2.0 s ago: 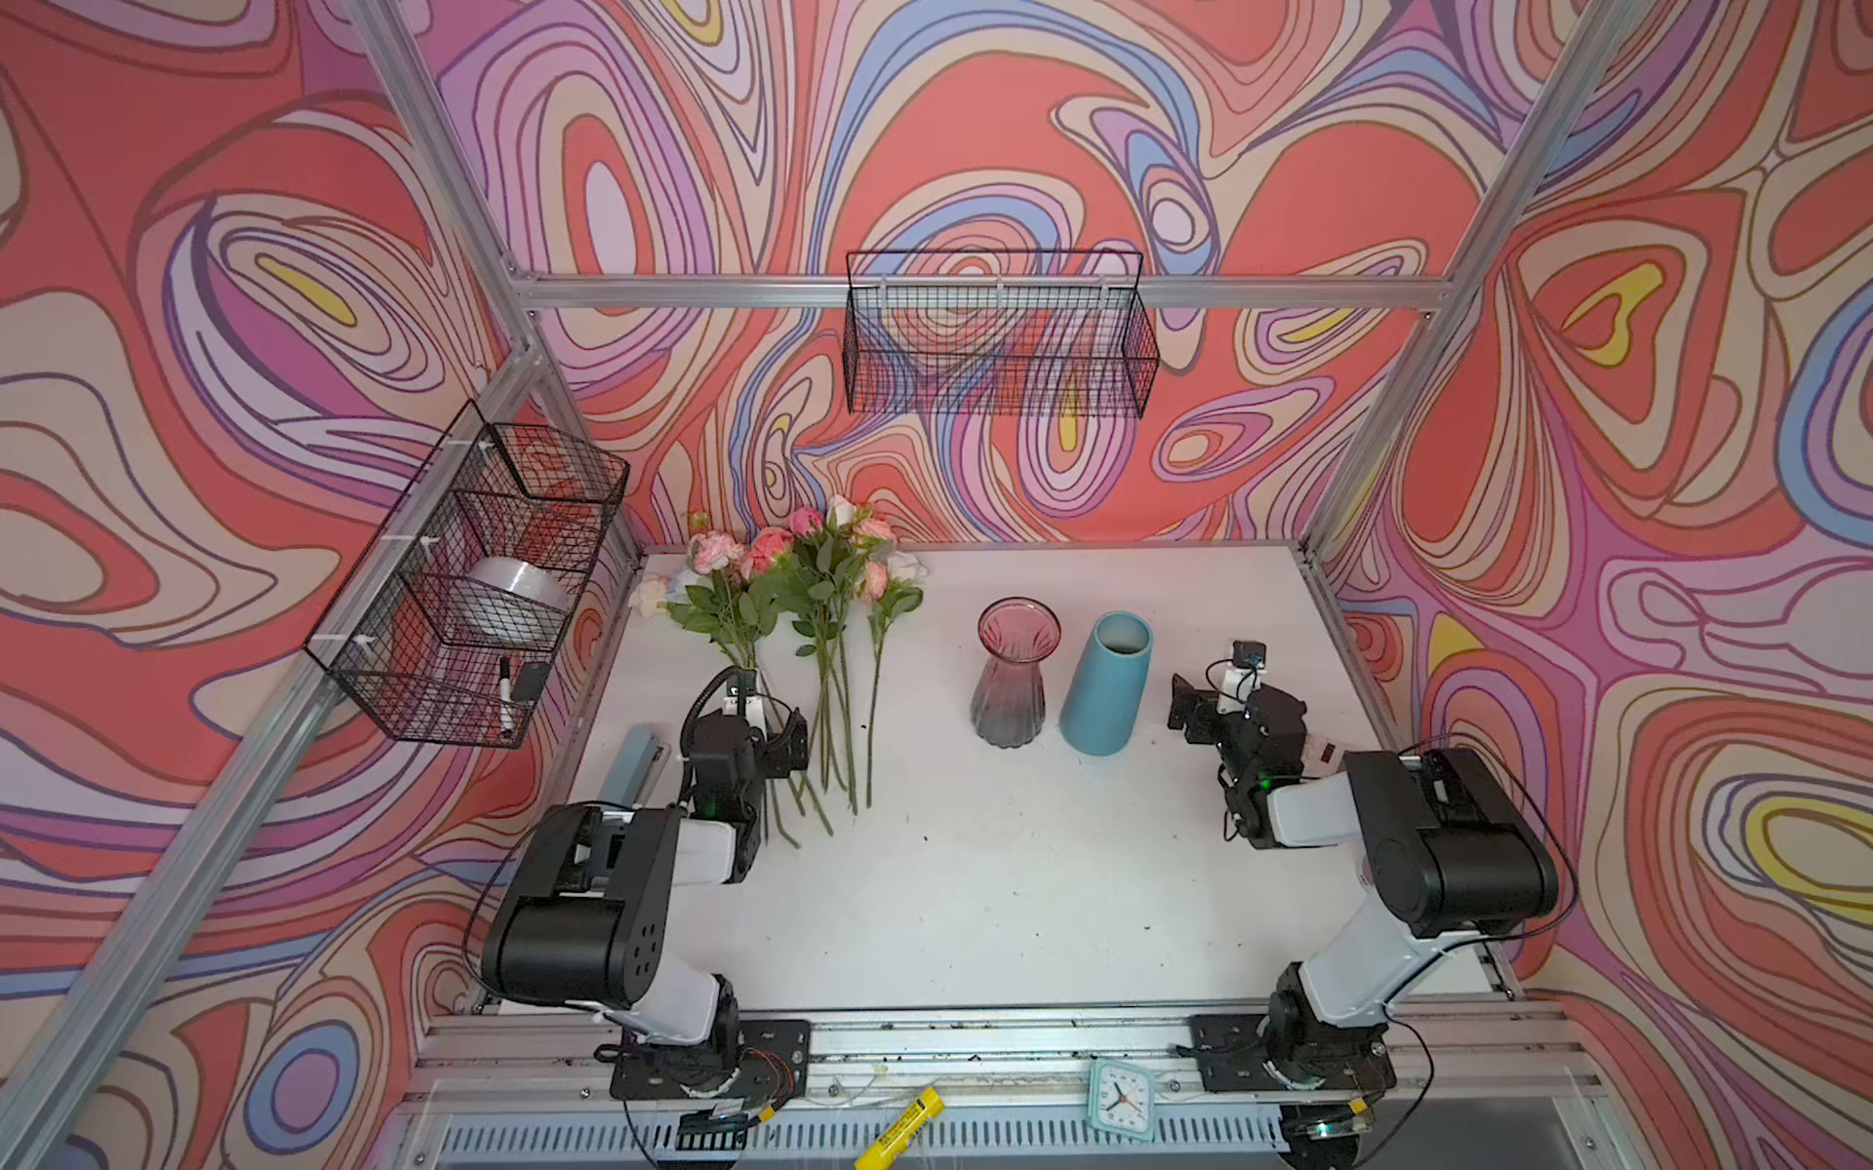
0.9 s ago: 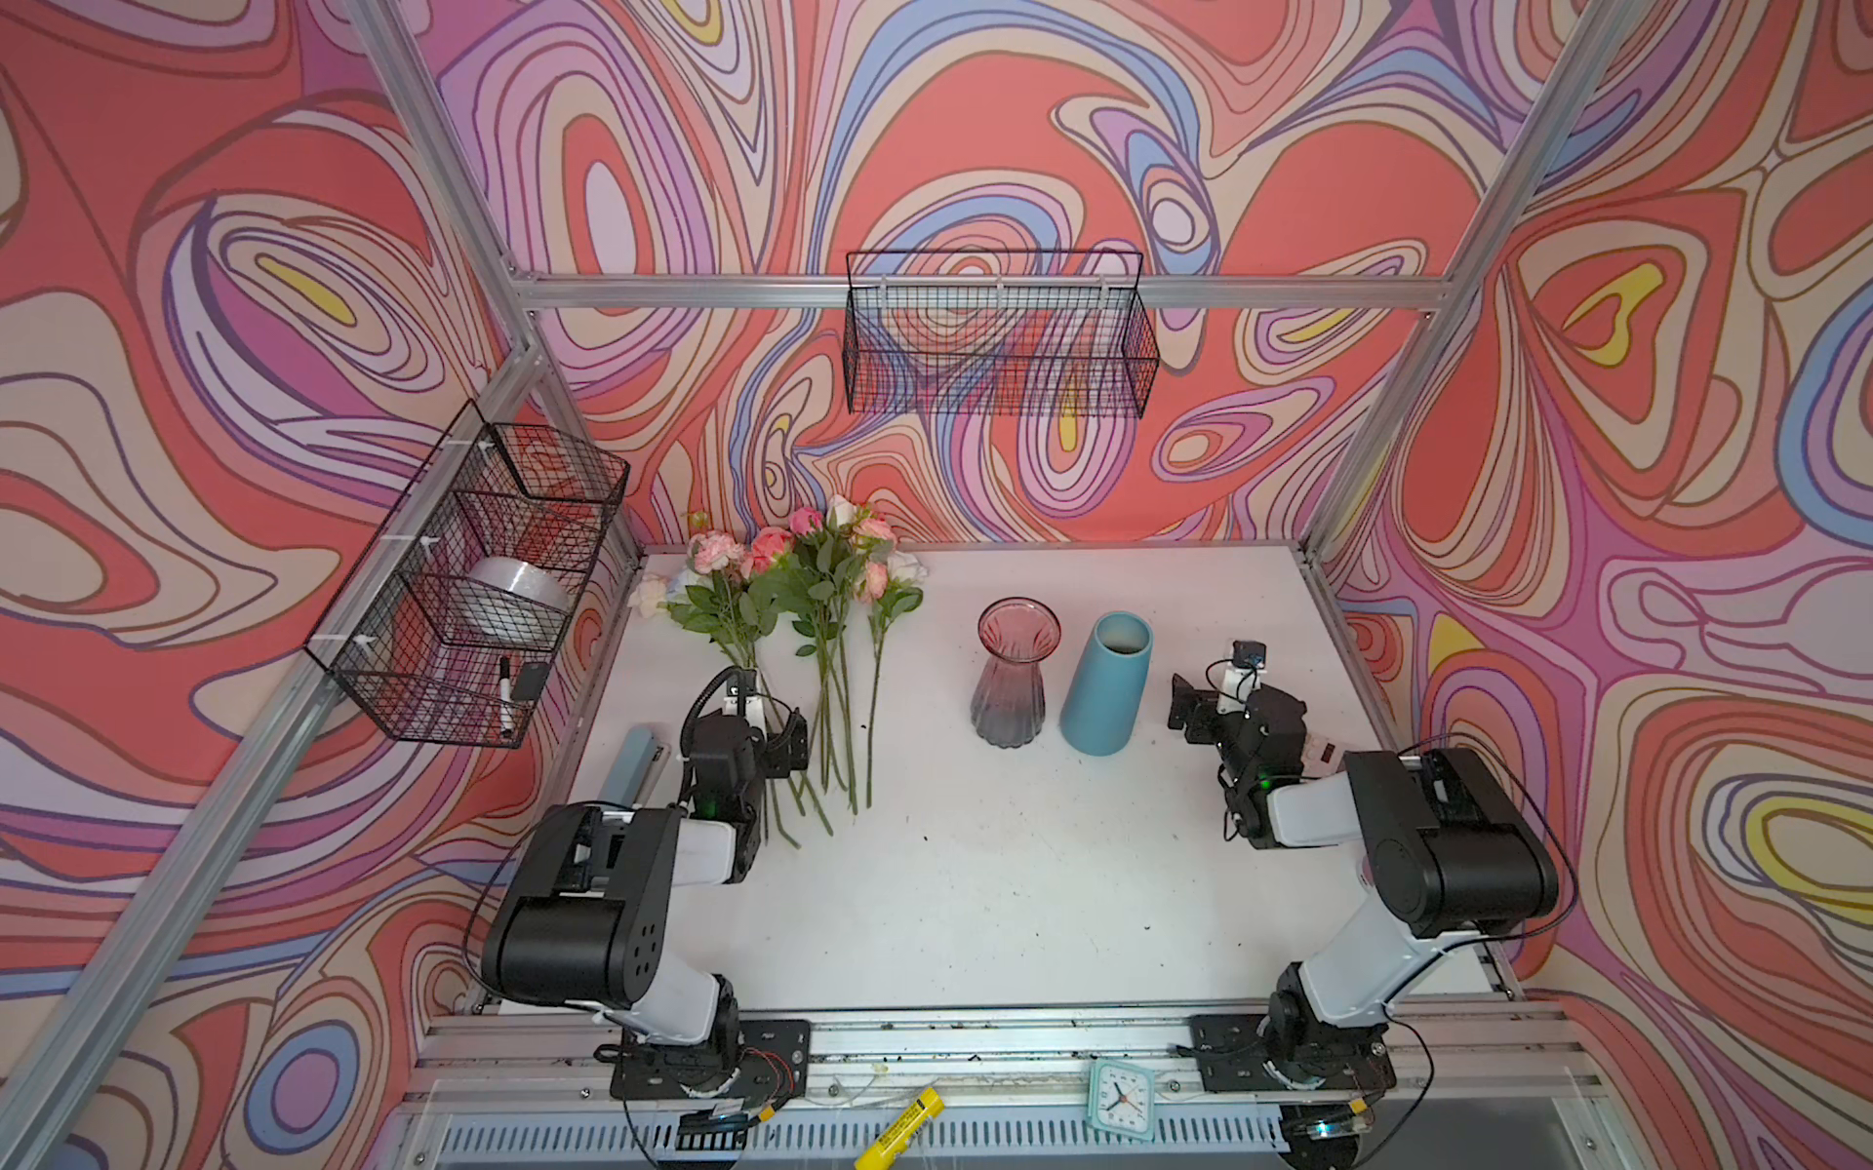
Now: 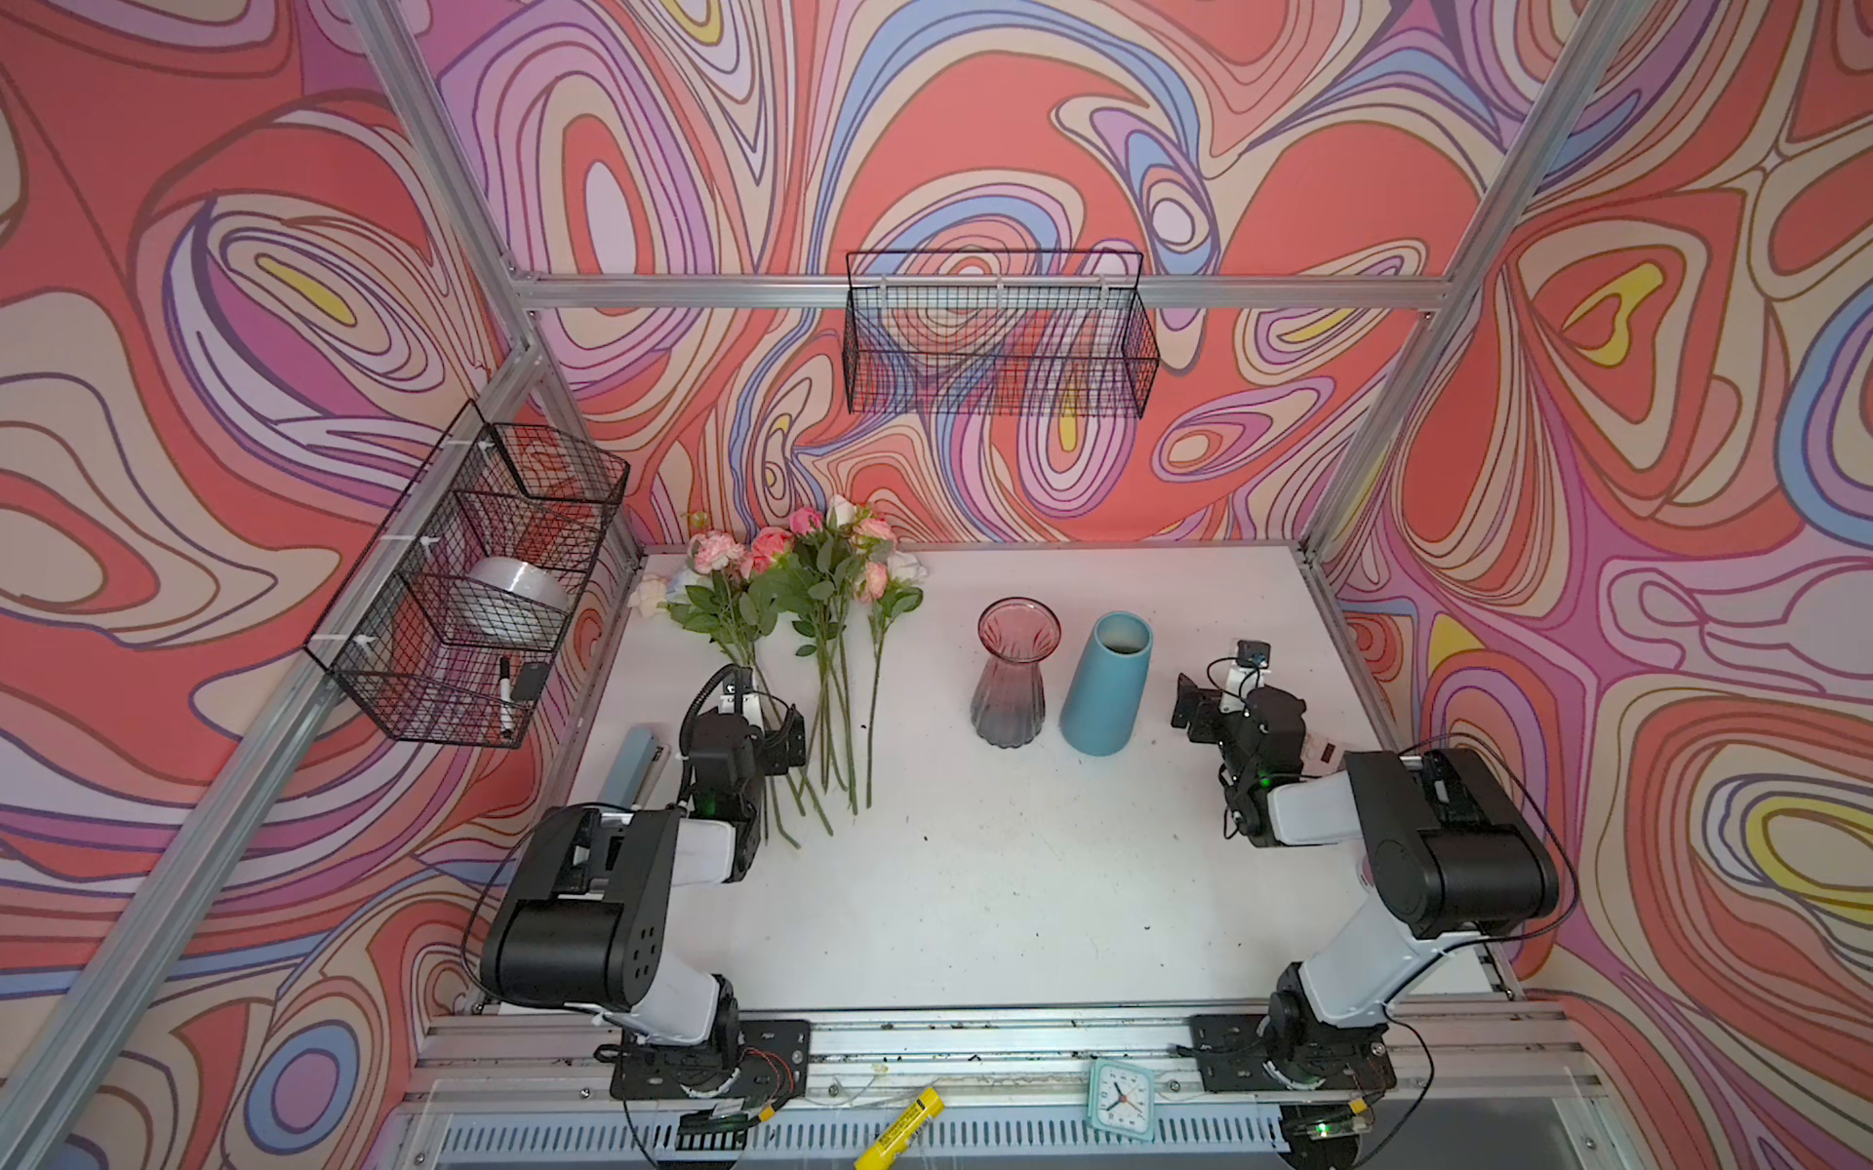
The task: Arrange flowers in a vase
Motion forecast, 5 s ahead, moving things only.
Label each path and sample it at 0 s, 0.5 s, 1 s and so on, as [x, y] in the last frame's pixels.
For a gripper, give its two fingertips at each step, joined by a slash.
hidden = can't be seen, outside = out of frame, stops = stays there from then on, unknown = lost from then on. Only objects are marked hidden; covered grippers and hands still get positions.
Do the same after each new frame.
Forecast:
pink ribbed glass vase: [1013, 673] [1013, 673] [1013, 673] [1013, 673] [1013, 673] [1013, 673] [1013, 673] [1013, 674] [1013, 676] [1001, 693] [963, 749]
left gripper: [752, 699]/[799, 708] [720, 661]/[770, 664] [685, 629]/[723, 617] [834, 614]/[862, 617] [896, 611]/[919, 618] [937, 610]/[955, 619] [978, 609]/[991, 620] [986, 614]/[999, 621] [986, 620]/[1001, 623] [969, 635]/[983, 638] [934, 696]/[948, 699]
right gripper: [1179, 682]/[1214, 676] [1206, 620]/[1235, 614] [1250, 582]/[1273, 567] [1191, 614]/[1217, 594] [1183, 623]/[1209, 604] [1186, 627]/[1213, 610] stops

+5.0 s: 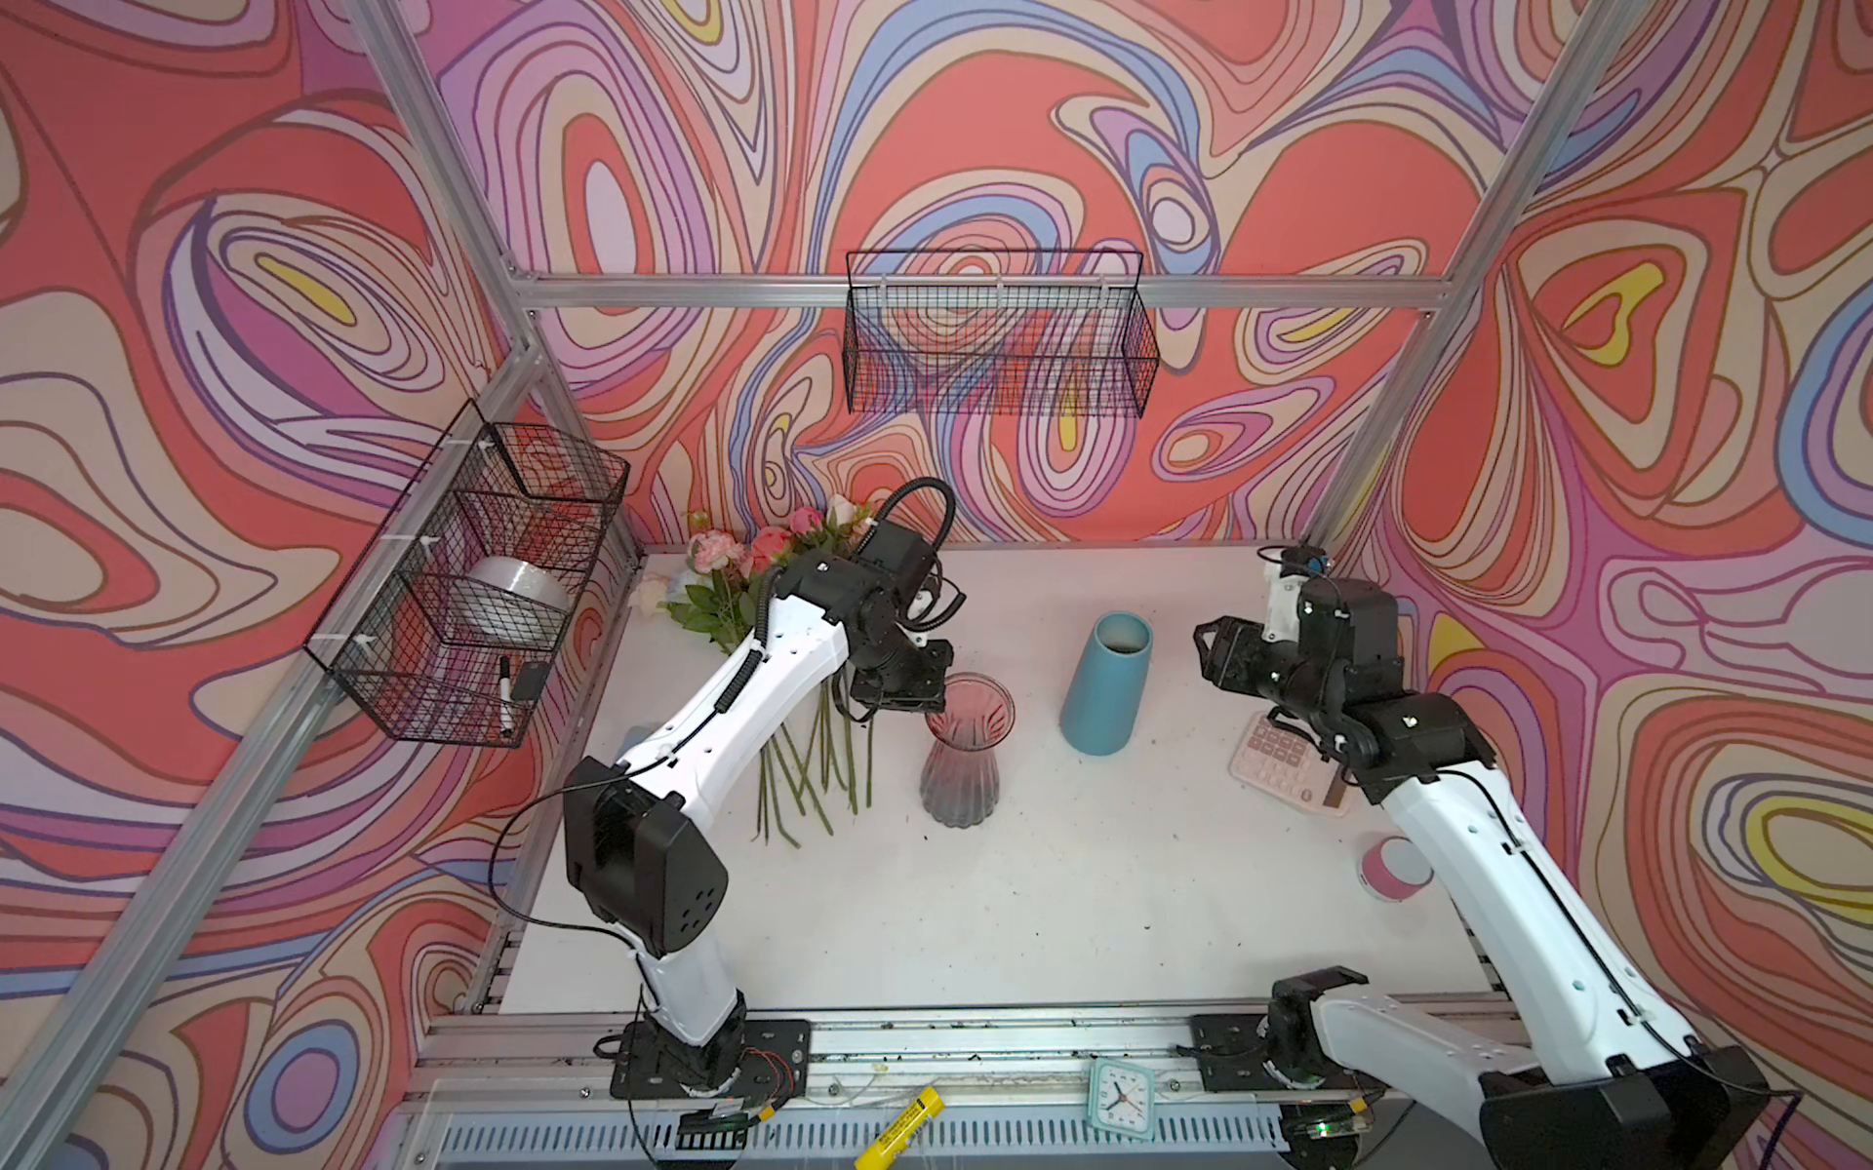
coral rose: [796, 638] [796, 638] [796, 638] [796, 638] [796, 638] [796, 633] [782, 622] [803, 590] [900, 532] [906, 531] [908, 516]
left gripper: [934, 696]/[948, 699] [878, 695]/[900, 696] [820, 694]/[849, 692] [813, 691]/[845, 685] [823, 695]/[855, 689] [828, 684]/[843, 681] [812, 684]/[824, 681] [828, 700]/[837, 693] [901, 686]/[904, 677] [913, 681]/[916, 672] [893, 682]/[905, 670]
right gripper: [1194, 632]/[1220, 617] [1168, 640]/[1196, 625] [1141, 649]/[1170, 634] [1117, 659]/[1146, 645] [1110, 666]/[1137, 651] [1107, 667]/[1133, 652] [1099, 662]/[1128, 648] [1053, 637]/[1084, 622] [943, 622]/[976, 598] [899, 615]/[922, 594] [905, 600]/[912, 589]

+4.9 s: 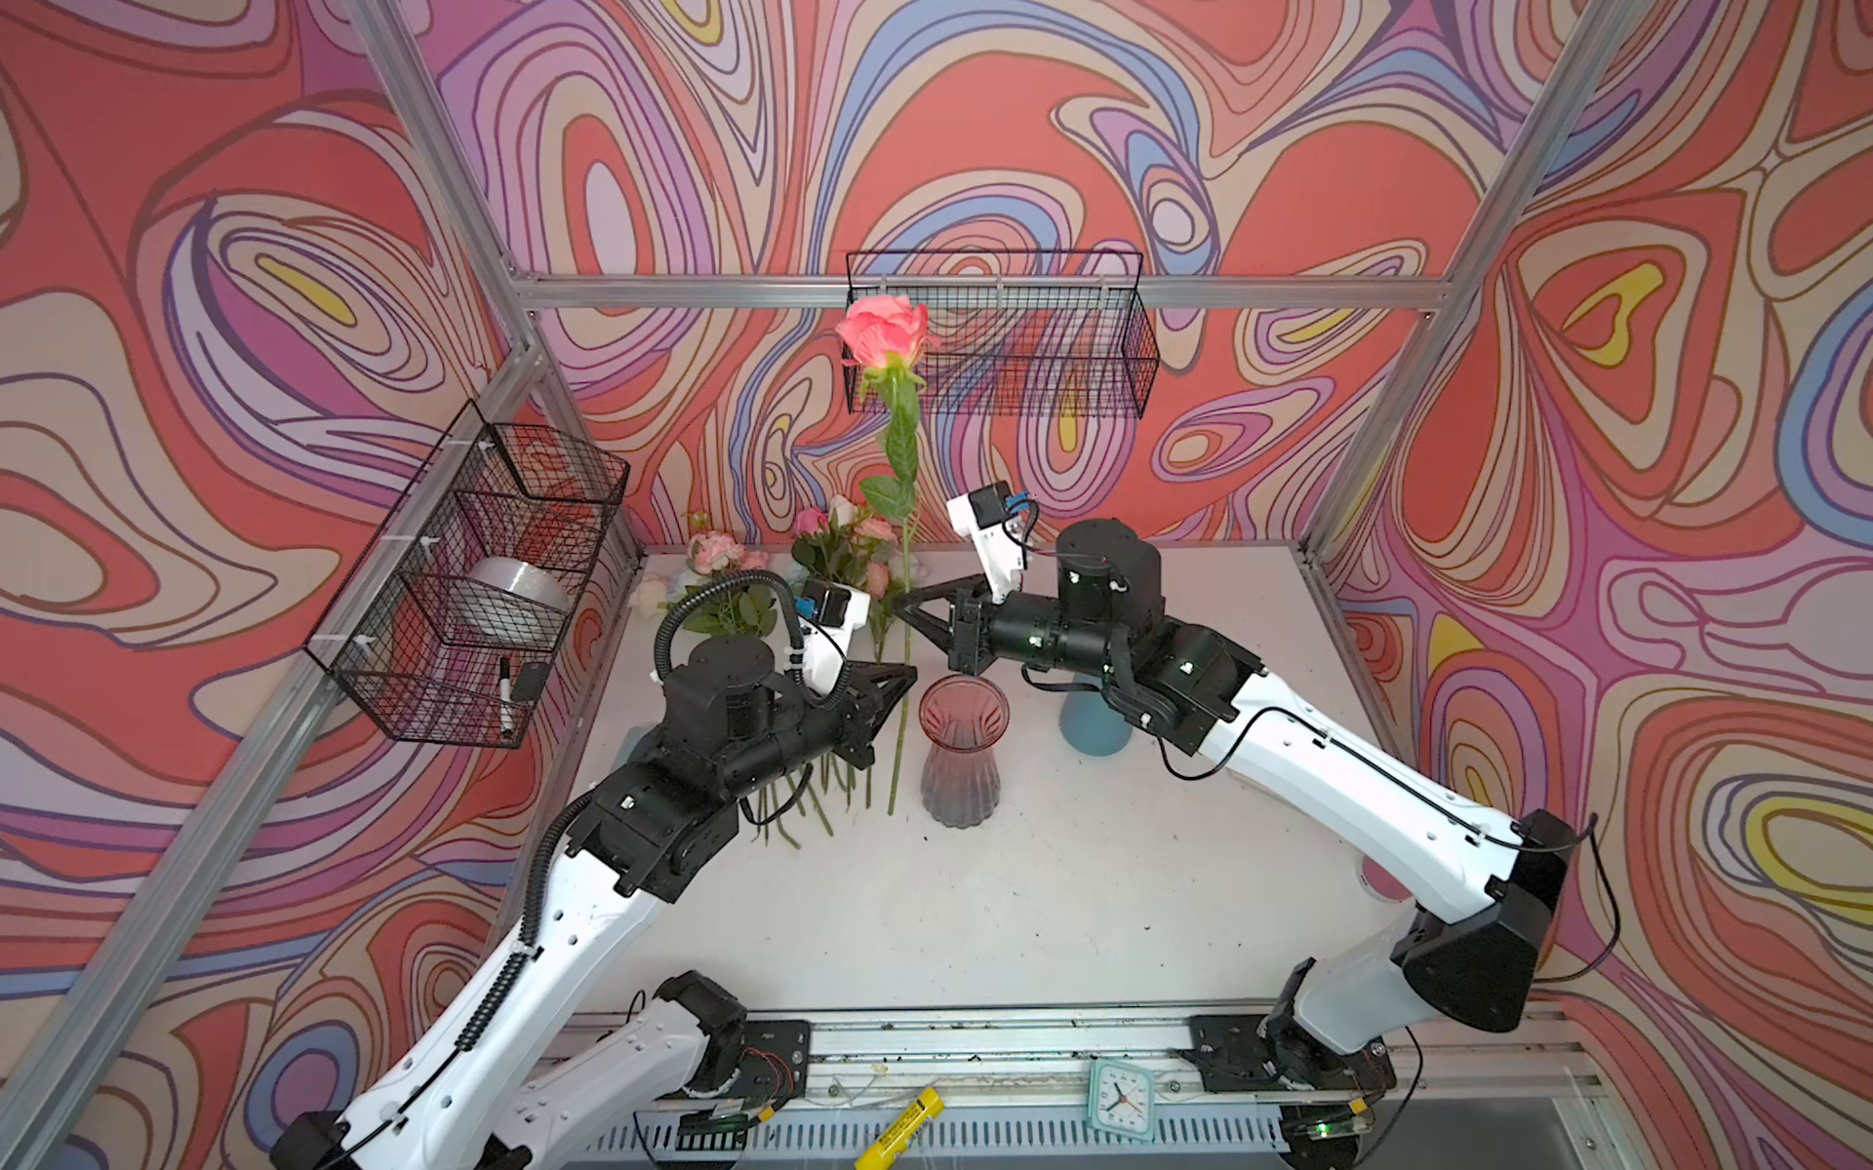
coral rose: [901, 526] [934, 474] [991, 427] [973, 547] [974, 583] [950, 590] [924, 596] stops
left gripper: [913, 679]/[916, 670] [814, 693]/[860, 673] [748, 682]/[792, 654] [762, 682]/[806, 652] [791, 682]/[832, 660] [794, 690]/[831, 676] [796, 700]/[829, 693] [820, 702]/[852, 696] [839, 701]/[870, 695] [845, 699]/[868, 695] [839, 690]/[855, 687]
right gripper: [901, 608]/[910, 597] [919, 565]/[922, 556] [968, 532]/[974, 523] [966, 628]/[972, 619] [963, 648]/[977, 640] [983, 658]/[1003, 647] [1005, 668]/[1031, 654] [1035, 688]/[1061, 677] [1052, 703]/[1079, 694] stops

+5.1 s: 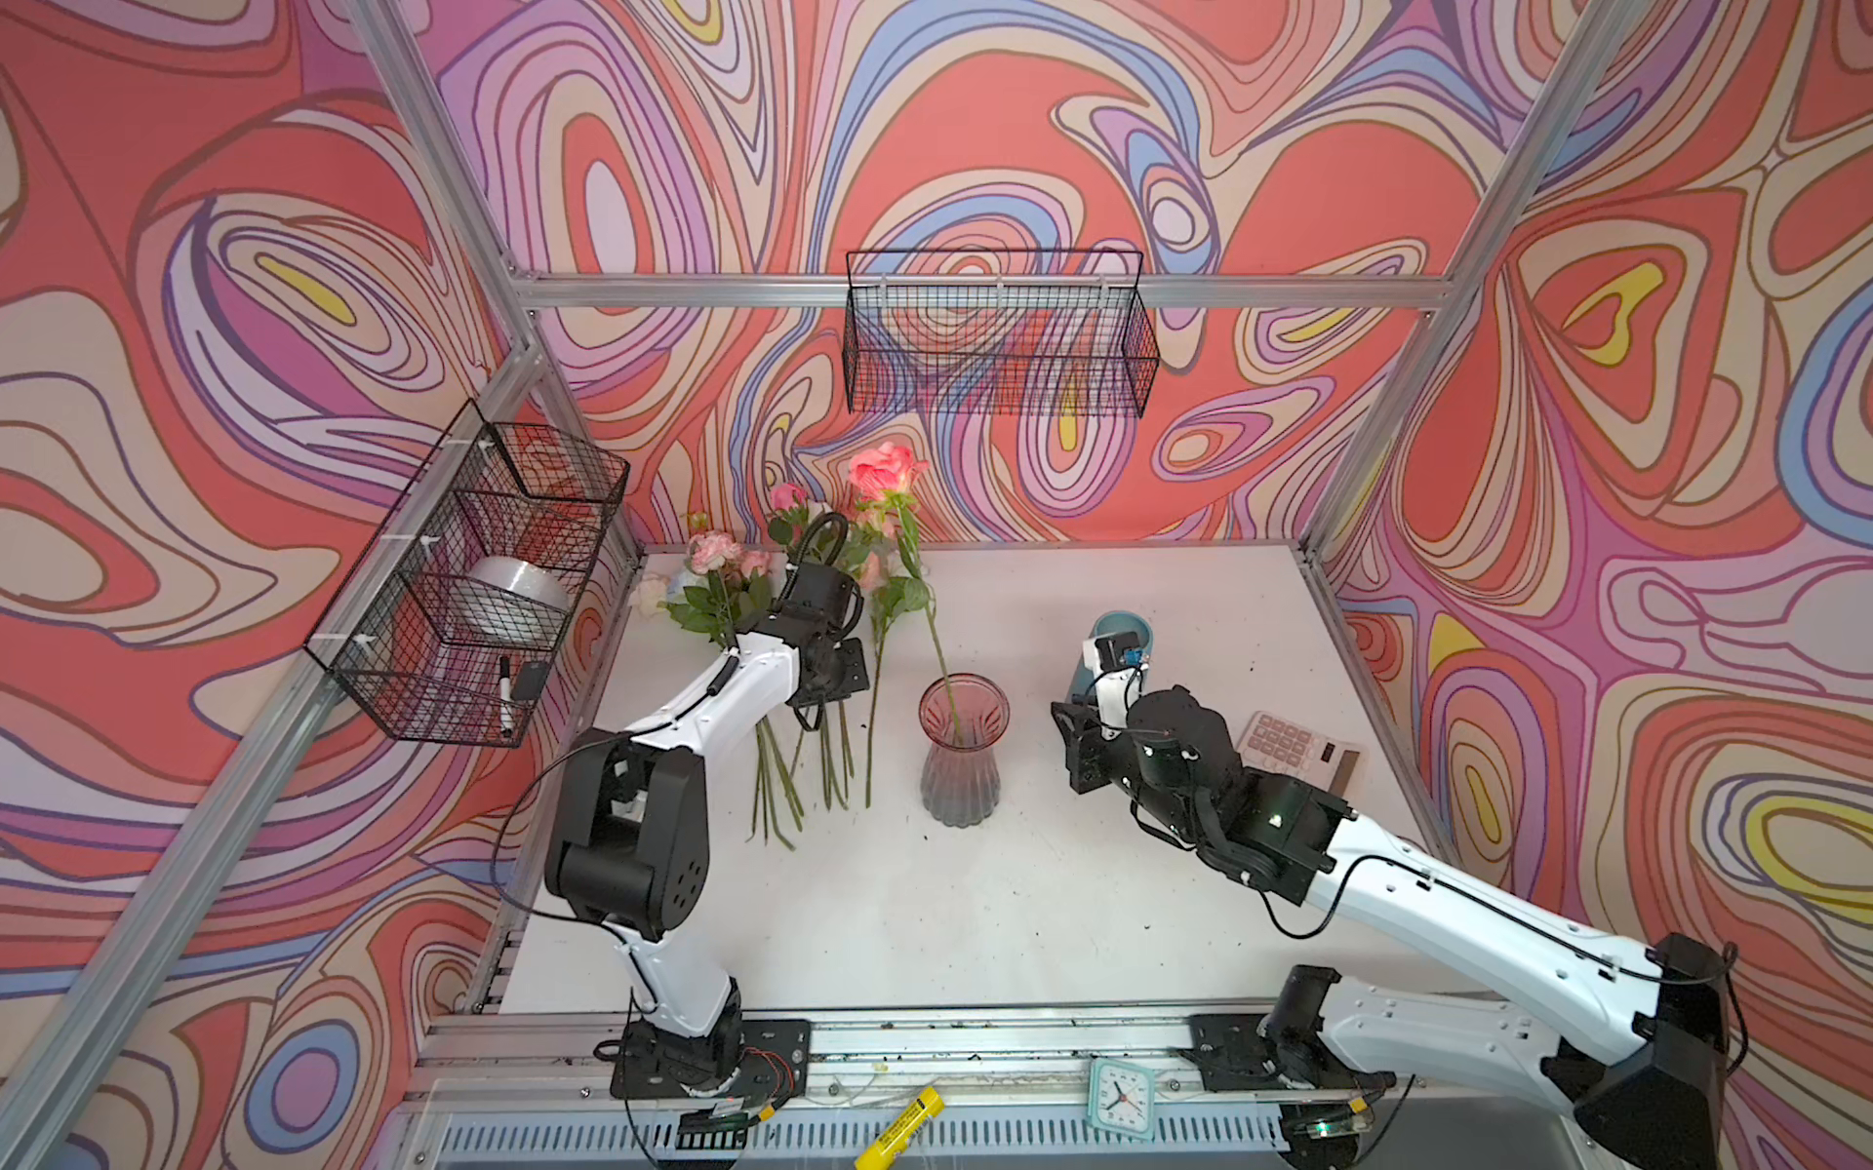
bright pink rose: [808, 620] [814, 655] [814, 653] [814, 655] [814, 655] [790, 614] [784, 577] [876, 558] [955, 563] stops
left gripper: [837, 687]/[852, 684] [831, 722]/[860, 717] [824, 698]/[855, 695] [825, 728]/[857, 722] [834, 728]/[849, 725] [819, 687]/[831, 684] [844, 706]/[850, 699] [909, 710]/[912, 701] [951, 710]/[953, 701] stops
right gripper: [1051, 708]/[1077, 696] [1048, 708]/[1074, 696] [1040, 708]/[1069, 699] [1033, 717]/[1062, 705] [1030, 717]/[1059, 705] [1030, 717]/[1059, 705] [1001, 679]/[1032, 661] [963, 662]/[988, 638] [937, 659]/[953, 636] [934, 648]/[944, 634] [928, 642]/[934, 633]

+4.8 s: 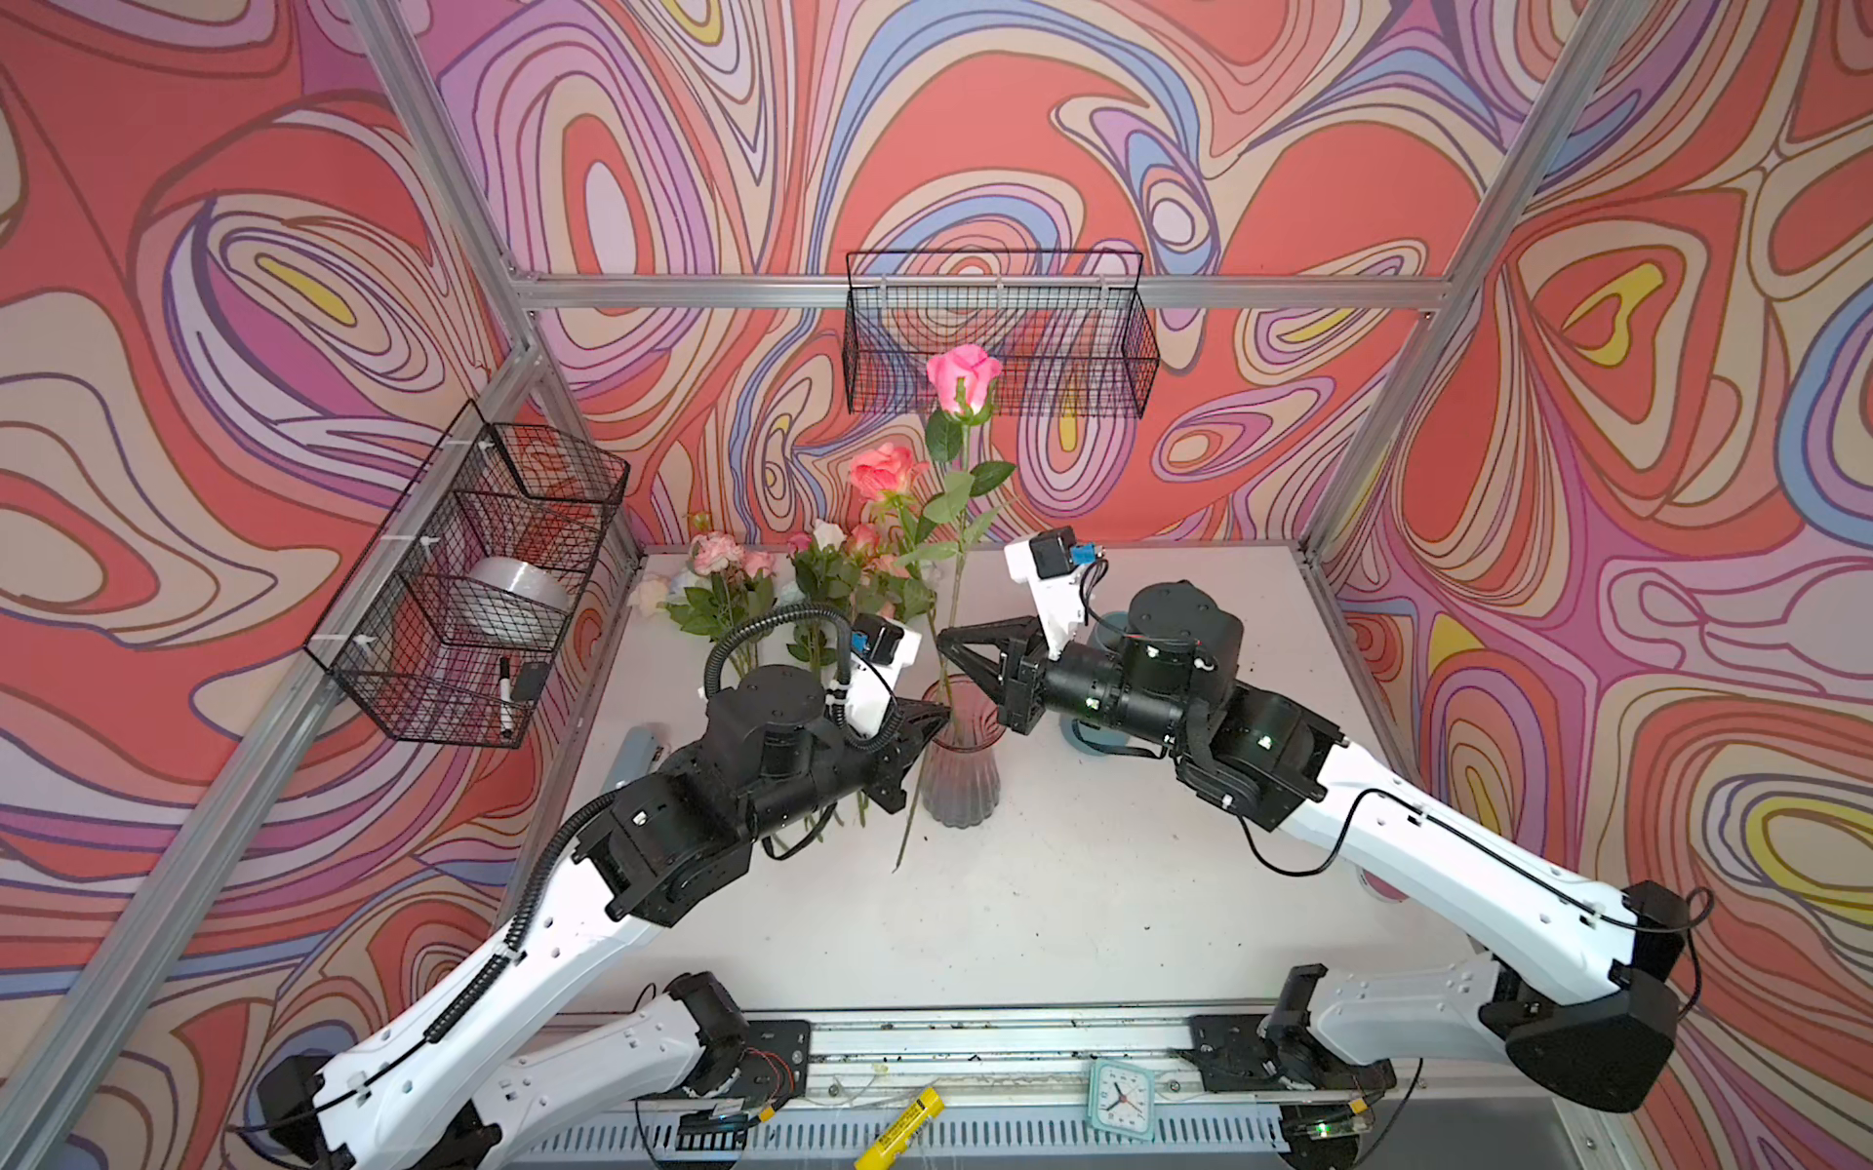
coral rose: [919, 597] [919, 597] [919, 597] [919, 597] [919, 597] [919, 597] [919, 597] [918, 598] [918, 600] [934, 597] [965, 591]
bright pink rose: [954, 573] [942, 573] [942, 569] [942, 565] [946, 553] [962, 509] [960, 550] [949, 608] [949, 608] [966, 606] [997, 599]
left gripper: [948, 717]/[951, 708] [939, 717]/[942, 708] [931, 716]/[947, 709] [923, 715]/[951, 710] [906, 714]/[944, 711] [857, 716]/[890, 711] [853, 731]/[882, 727] [879, 756]/[904, 753] [901, 775]/[923, 772] [905, 767]/[928, 764] [886, 739]/[913, 736]
right gripper: [936, 641]/[942, 632] [916, 643]/[922, 635] [916, 647]/[922, 638] [916, 650]/[922, 641] [922, 643]/[928, 634] [951, 597]/[959, 589] [963, 614]/[973, 605] [968, 647]/[985, 636] [987, 641]/[1014, 628] [1017, 640]/[1045, 629] [1043, 647]/[1074, 635]

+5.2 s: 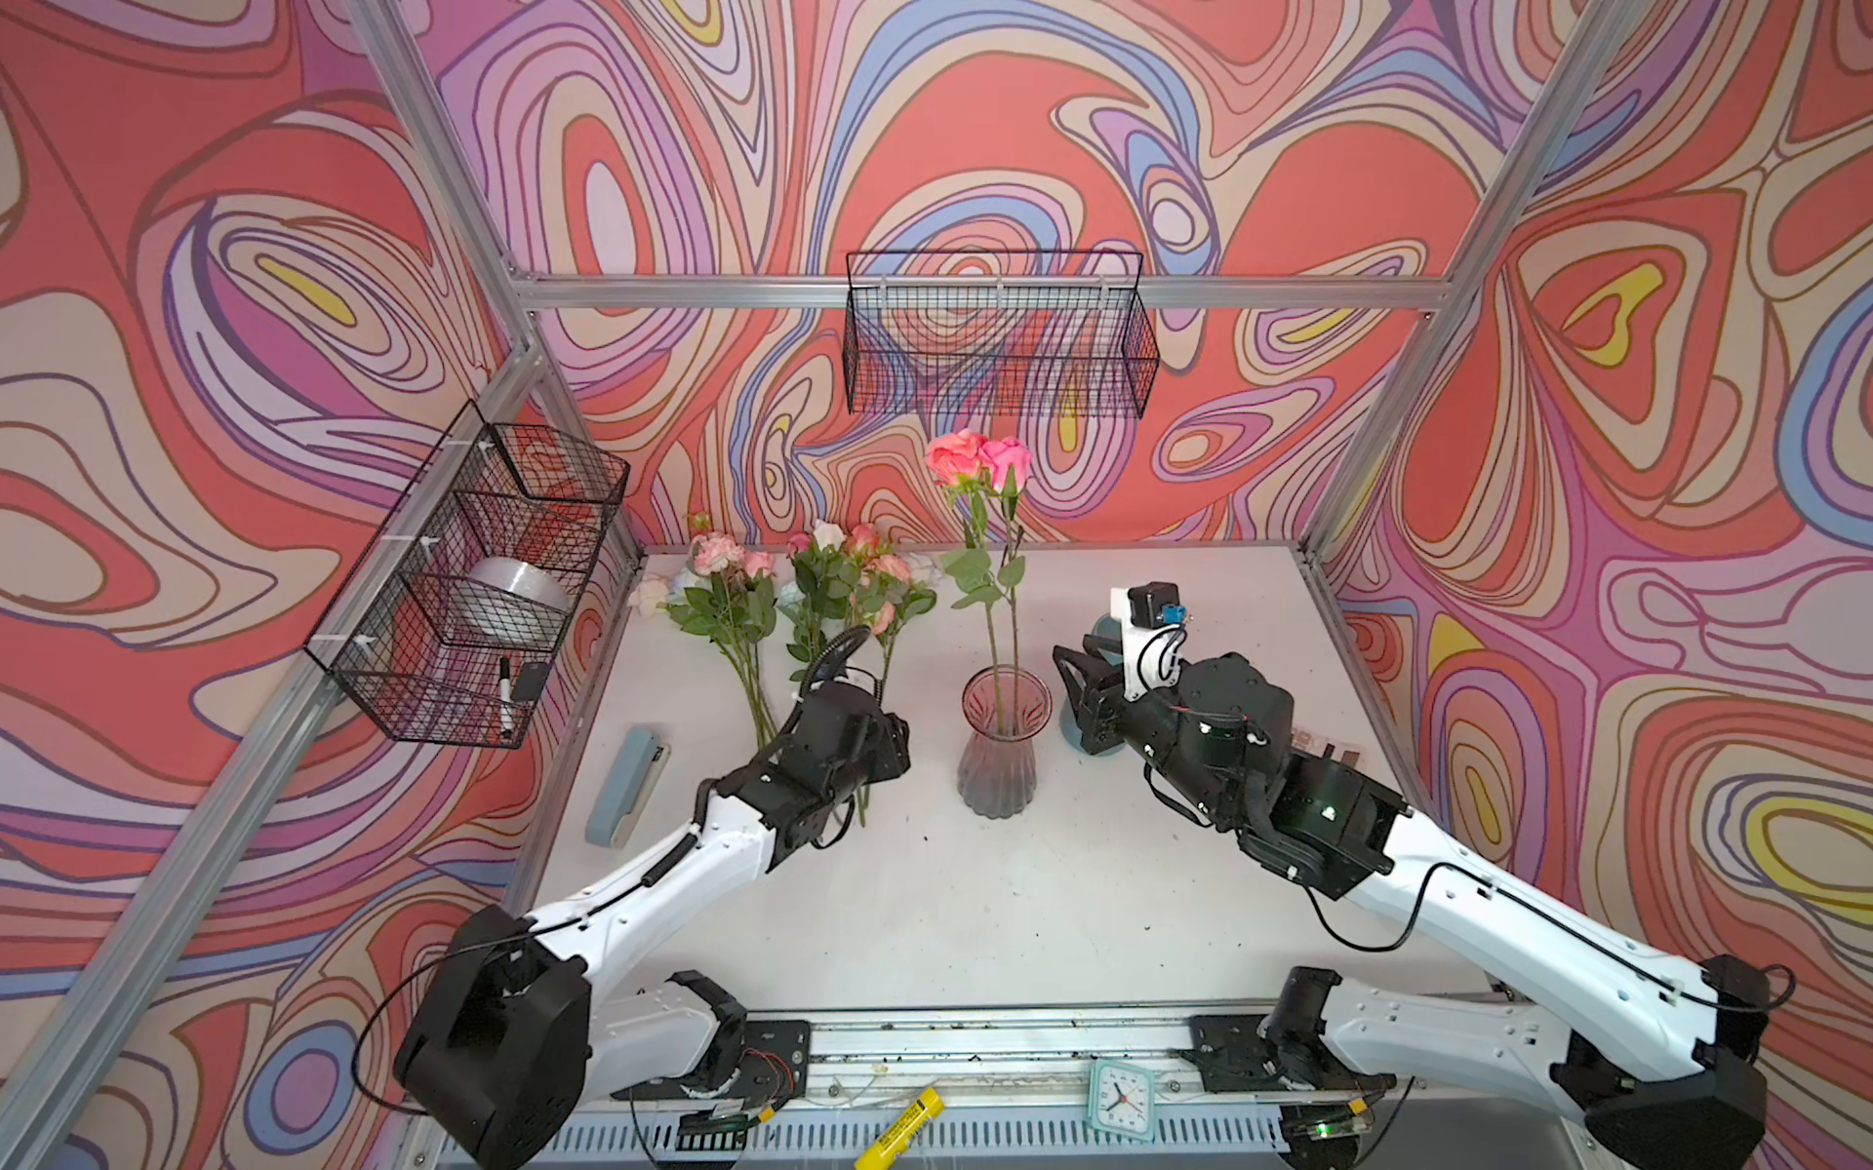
peach multi-bloom flower stem: [860, 649] [859, 647] [858, 645] [853, 642] [833, 629] [831, 594] [851, 537] [891, 528] stops
left gripper: [878, 728]/[907, 725] [857, 725]/[886, 721] [836, 722]/[865, 717] [821, 714]/[847, 708] [825, 693]/[839, 689] [831, 704]/[841, 698] [871, 712]/[874, 704] [896, 706]/[899, 697] [897, 707]/[900, 698] [897, 710]/[900, 701] [885, 701]/[909, 708]
right gripper: [1054, 649]/[1086, 638] [1054, 659]/[1086, 648] [1054, 668]/[1086, 659] [1055, 675]/[1087, 666] [1058, 671]/[1090, 662] [1037, 663]/[1070, 649] [968, 656]/[1005, 632] [908, 643]/[936, 620] [897, 639]/[926, 615] [878, 634]/[896, 618] [870, 628]/[878, 618]

